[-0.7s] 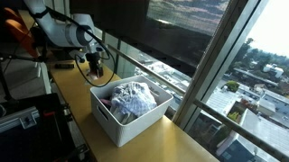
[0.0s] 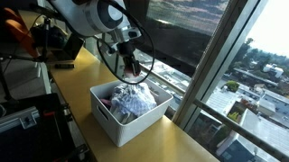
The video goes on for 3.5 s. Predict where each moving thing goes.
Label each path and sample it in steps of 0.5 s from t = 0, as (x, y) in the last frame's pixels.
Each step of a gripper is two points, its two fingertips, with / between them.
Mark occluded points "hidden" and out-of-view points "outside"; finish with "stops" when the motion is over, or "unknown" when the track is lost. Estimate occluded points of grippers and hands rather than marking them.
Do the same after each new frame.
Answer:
red plush radish with green leaves: (131, 73) (124, 78) (117, 83) (110, 88) stops
white plastic basket: (130, 109) (128, 108) (127, 107) stops
blue and white checked cloth: (133, 99) (130, 98) (128, 98) stops
gripper: (136, 76)/(136, 76) (119, 102)/(119, 102) (112, 91)/(109, 89) (111, 91)/(108, 89) (112, 91)/(108, 88) (123, 85)/(117, 81) (136, 70)/(129, 66) (136, 68)/(129, 65)

